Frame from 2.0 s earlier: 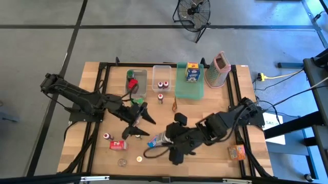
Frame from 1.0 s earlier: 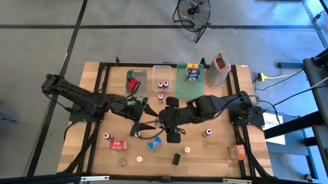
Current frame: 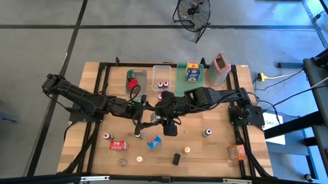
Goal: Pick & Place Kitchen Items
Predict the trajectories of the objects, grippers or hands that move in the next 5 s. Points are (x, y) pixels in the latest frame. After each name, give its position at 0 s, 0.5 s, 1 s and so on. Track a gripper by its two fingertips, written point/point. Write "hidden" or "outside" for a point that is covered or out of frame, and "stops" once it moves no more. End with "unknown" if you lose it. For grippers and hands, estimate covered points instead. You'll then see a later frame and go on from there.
clear spice jar with white cap: (156, 118) (156, 117) (156, 116) (153, 113) (147, 108) (141, 103) (139, 101) (141, 102) (146, 103) (151, 115) (151, 121)
robot's left gripper: (160, 111)/(159, 123) (161, 111)/(159, 122) (160, 115)/(159, 123) (157, 114)/(154, 123) (146, 105)/(142, 115) (148, 102)/(144, 112) (148, 101)/(144, 111) (150, 99)/(147, 110) (151, 103)/(148, 113) (142, 100)/(140, 110) (140, 108)/(137, 117)
robot's right gripper: (157, 124)/(156, 115) (156, 123)/(156, 114) (155, 124)/(154, 112) (151, 120)/(151, 106) (143, 113)/(142, 96) (138, 109)/(140, 91) (135, 109)/(136, 93) (135, 108)/(136, 97) (139, 112)/(140, 102) (148, 125)/(150, 117) (147, 127)/(148, 121)

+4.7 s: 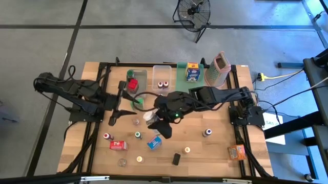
clear spice jar with white cap: (152, 122) (150, 121) (150, 122) (149, 124) (147, 130) (147, 131) (146, 130) (146, 129) (147, 129) (147, 129) (134, 108)
robot's left gripper: (140, 104)/(137, 114) (140, 108)/(137, 117) (140, 109)/(135, 120) (141, 115)/(135, 126) (144, 120)/(138, 131) (146, 121)/(139, 131) (147, 124)/(140, 134) (150, 126)/(142, 135) (150, 127)/(144, 134) (149, 125)/(143, 132) (135, 104)/(132, 113)
robot's right gripper: (148, 126)/(150, 119) (146, 125)/(148, 119) (145, 126)/(147, 120) (144, 127)/(146, 121) (143, 133)/(144, 128) (142, 134)/(143, 129) (141, 133)/(143, 128) (142, 133)/(143, 128) (142, 133)/(143, 128) (142, 129)/(145, 123) (156, 131)/(160, 124)

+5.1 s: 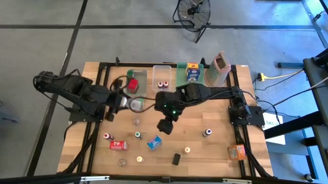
clear spice jar with white cap: (132, 104) (132, 82) (138, 70) (138, 68) (138, 69) (138, 73) (137, 75) (137, 75) (137, 75) (137, 75) hidden
robot's left gripper: (132, 99)/(130, 107) (132, 78)/(130, 85) (139, 67)/(138, 73) (138, 65)/(138, 71) (139, 67)/(139, 72) (138, 71)/(138, 76) (138, 73)/(138, 78) (137, 72)/(137, 78) (138, 68)/(139, 74) (136, 65)/(138, 73) (148, 80)/(147, 89)
robot's right gripper: (160, 132)/(164, 124) (164, 121)/(167, 111) (171, 105)/(174, 94) (173, 89)/(175, 78) (175, 81)/(176, 71) (175, 77)/(176, 66) (174, 76)/(175, 65) (173, 75)/(174, 65) (172, 77)/(173, 67) (169, 78)/(172, 68) (168, 90)/(172, 80)

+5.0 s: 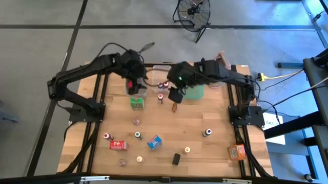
robot's left gripper: (148, 80)/(147, 89) (156, 93)/(154, 101) (160, 90)/(160, 98) (161, 93)/(161, 101) (161, 93)/(161, 101) (161, 93)/(161, 100) (161, 93)/(161, 101) (161, 92)/(161, 100) (162, 94)/(161, 102) stops
robot's right gripper: (168, 90)/(172, 80) (174, 111)/(180, 101) (182, 113)/(187, 101) (186, 114)/(190, 101) (188, 119)/(190, 105) stops

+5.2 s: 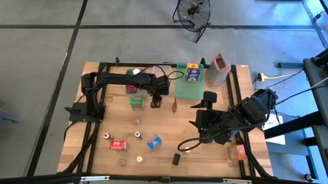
small red food coloring bottle: (160, 98) hidden (157, 74) (157, 72) stops
robot's left gripper: (160, 96)/(160, 99) (158, 94)/(158, 97) (157, 70)/(157, 74) (155, 57)/(156, 61) (156, 63)/(157, 66) (157, 65)/(157, 68) (158, 66)/(158, 69) (157, 65)/(157, 68) (157, 67)/(158, 70) stops
robot's right gripper: (189, 121)/(191, 108) (190, 120)/(191, 106) (190, 116)/(192, 102) (190, 103)/(194, 90) (189, 96)/(193, 84) (188, 93)/(192, 80) (188, 92)/(192, 80) (188, 91)/(192, 79) stops

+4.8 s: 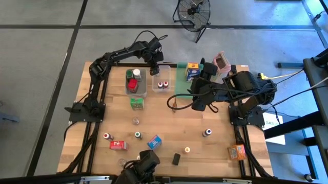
robot's left gripper: (157, 66)/(158, 71) (157, 60)/(158, 65) (149, 54)/(150, 60) (138, 76)/(139, 82) (130, 96)/(129, 102) (125, 94)/(124, 101) (124, 96)/(125, 106) (113, 113)/(112, 125) (112, 117)/(110, 130) (112, 138)/(110, 151) (115, 139)/(113, 152)
robot's right gripper: (188, 89)/(192, 77) (188, 90)/(192, 77) (187, 94)/(190, 82) (187, 103)/(189, 91) (185, 117)/(186, 105) (176, 114)/(179, 101) (172, 115)/(175, 102) (166, 112)/(169, 99) (159, 127)/(160, 113) (166, 148)/(164, 133) (167, 151)/(165, 135)

